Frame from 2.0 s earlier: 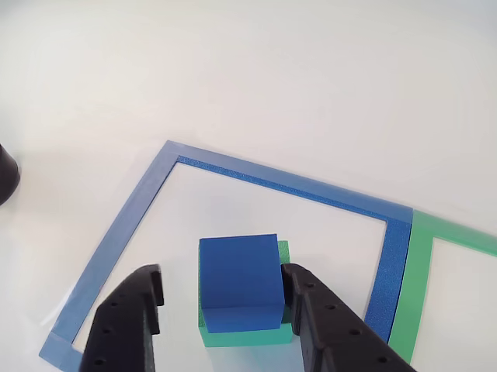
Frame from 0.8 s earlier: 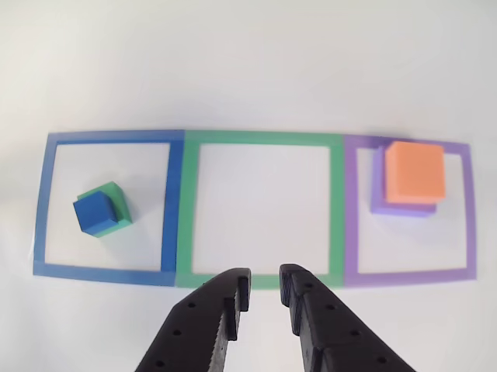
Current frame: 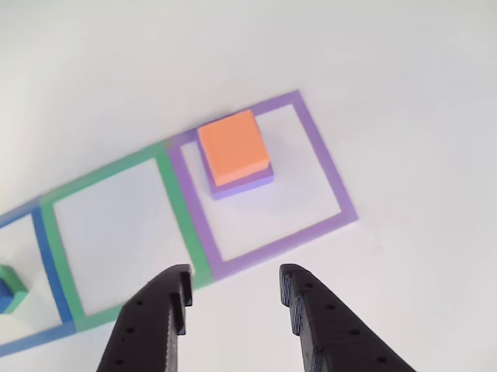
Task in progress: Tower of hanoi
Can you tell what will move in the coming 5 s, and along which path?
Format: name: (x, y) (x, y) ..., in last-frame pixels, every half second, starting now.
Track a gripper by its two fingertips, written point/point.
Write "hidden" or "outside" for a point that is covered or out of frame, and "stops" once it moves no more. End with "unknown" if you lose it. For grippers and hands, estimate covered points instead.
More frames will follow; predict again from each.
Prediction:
blue cube: (2, 296) hidden hidden hidden hidden hidden hidden hidden hidden (57, 237) (46, 232)
orange cube: (234, 147) (192, 203) (151, 259) (151, 262) (165, 290) (178, 299) (197, 303) (209, 297) (214, 295) stops
green cube: (5, 290) hidden hidden hidden hidden hidden hidden hidden hidden (67, 232) (58, 227)
black two-finger gripper: (186, 267)/(286, 267) (108, 277)/(286, 267) (30, 286)/(286, 267) (30, 286)/(286, 267) (22, 288)/(286, 267) (31, 285)/(286, 267) (75, 276)/(286, 267) (118, 270)/(286, 267) (136, 268)/(286, 267) stops

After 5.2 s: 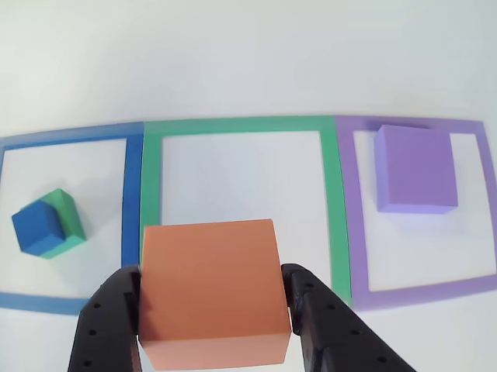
blue cube: (38, 228) (0, 271) hidden hidden hidden hidden hidden (58, 223) (87, 226) (116, 228) (144, 244)
orange cube: (214, 295) (214, 295) (214, 295) (214, 295) (214, 298) (214, 302) (221, 343) (295, 253) (330, 269) (365, 286) (404, 310)
green cube: (53, 224) (3, 267) (0, 302) hidden hidden hidden (0, 329) (75, 221) (103, 226) (131, 230) (158, 250)
black two-finger gripper: (136, 268)/(286, 267) (136, 268)/(286, 267) (136, 268)/(286, 267) (136, 268)/(286, 267) (113, 270)/(286, 267) (89, 273)/(286, 267) (125, 269)/(286, 267) (245, 270)/(286, 267) (177, 273)/(286, 267) (109, 275)/(286, 267) (68, 276)/(286, 267)

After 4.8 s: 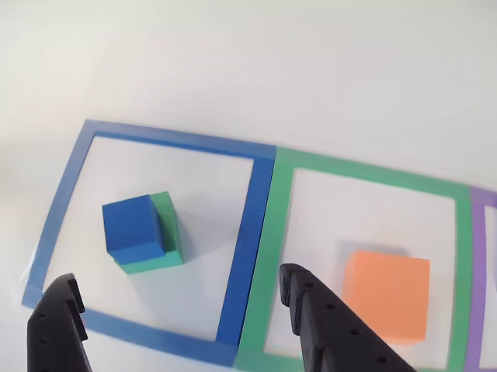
blue cube: (134, 229) (159, 266) (184, 302) (202, 312) (217, 315) (233, 306) (232, 293) (238, 290) (243, 288) stops
orange cube: (386, 296) (430, 330) (474, 364) (488, 370) (494, 369) (494, 369) (494, 367) (494, 367) (495, 367) hidden (294, 290)
green cube: (148, 233) (172, 274) (196, 315) (211, 326) (224, 329) (239, 323) (238, 309) (244, 306) (248, 304) (220, 358) (148, 283)
black two-finger gripper: (68, 276)/(286, 267) (67, 276)/(286, 267) (65, 277)/(286, 267) (64, 277)/(286, 267) (64, 277)/(286, 267) (81, 274)/(286, 267) (106, 270)/(286, 267) (157, 269)/(286, 267) (197, 267)/(287, 267) stops

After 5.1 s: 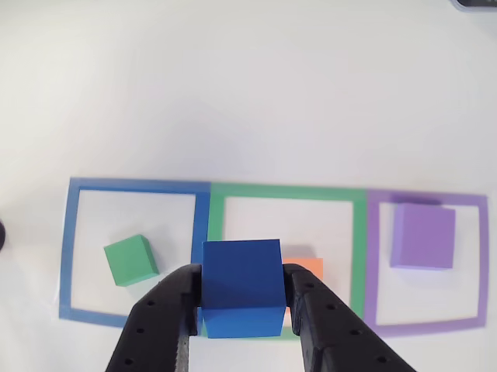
blue cube: (243, 288) (243, 288) (243, 288) (243, 288) (243, 288) (243, 288) (241, 292) (246, 278) (282, 183) (381, 134) hidden
orange cube: (294, 290) (218, 314) (143, 339) hidden hidden hidden hidden hidden (123, 291) (228, 195) (314, 200)
green cube: (131, 260) hidden hidden hidden hidden hidden hidden hidden hidden (96, 143) (126, 167)
black two-finger gripper: (197, 267)/(287, 267) (197, 267)/(287, 267) (197, 267)/(287, 267) (197, 267)/(287, 267) (197, 267)/(287, 267) (197, 267)/(287, 267) (158, 268)/(286, 267) (127, 270)/(286, 267) (215, 268)/(286, 267) (237, 270)/(286, 267) (184, 274)/(286, 267)

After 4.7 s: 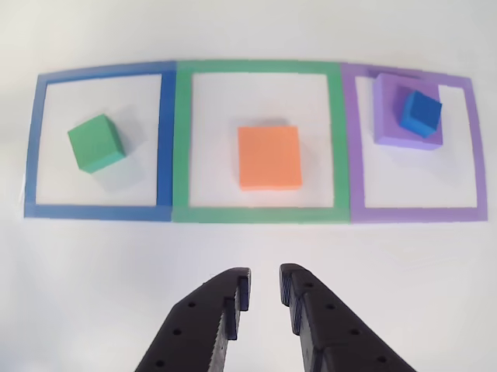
orange cube: (269, 157) (343, 228) (417, 298) (433, 310) (455, 332) (476, 349) (495, 366) hidden hidden hidden hidden
green cube: (96, 143) (146, 182) (196, 221) (161, 233) (152, 248) (179, 268) (205, 288) (214, 296) (222, 303) (229, 309) (229, 309)
black two-finger gripper: (245, 270)/(286, 267) (144, 276)/(286, 267) (42, 282)/(286, 267) (40, 283)/(286, 267) (40, 283)/(286, 267) (40, 283)/(286, 267) (40, 283)/(286, 267) (85, 277)/(286, 267) (130, 271)/(286, 267) (166, 267)/(287, 267) (166, 267)/(287, 267)

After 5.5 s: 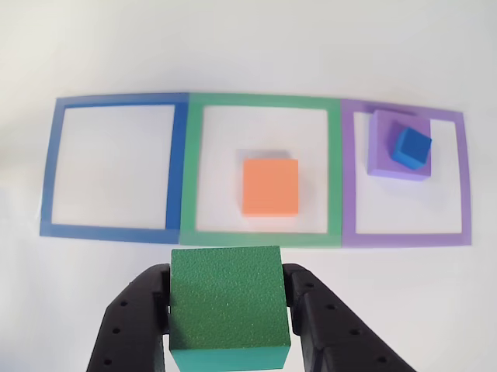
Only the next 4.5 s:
blue cube: (412, 148) (422, 171) (433, 194) (445, 202) (459, 201) (473, 199) (481, 193) (432, 236) (335, 190) (248, 109)
orange cube: (270, 188) (249, 249) (228, 310) (221, 335) (223, 336) (224, 337) (219, 325) (191, 353) (157, 290) (123, 210)
green cube: (229, 309) (229, 309) (229, 309) (229, 309) (228, 309) (228, 309) (227, 303) (196, 347) (157, 290) (120, 207)
black two-finger gripper: (166, 267)/(287, 267) (166, 267)/(287, 267) (166, 267)/(287, 267) (166, 267)/(287, 267) (166, 267)/(287, 267) (166, 267)/(287, 267) (124, 270)/(286, 267) (96, 272)/(286, 267) (98, 271)/(286, 267) (182, 268)/(286, 267)

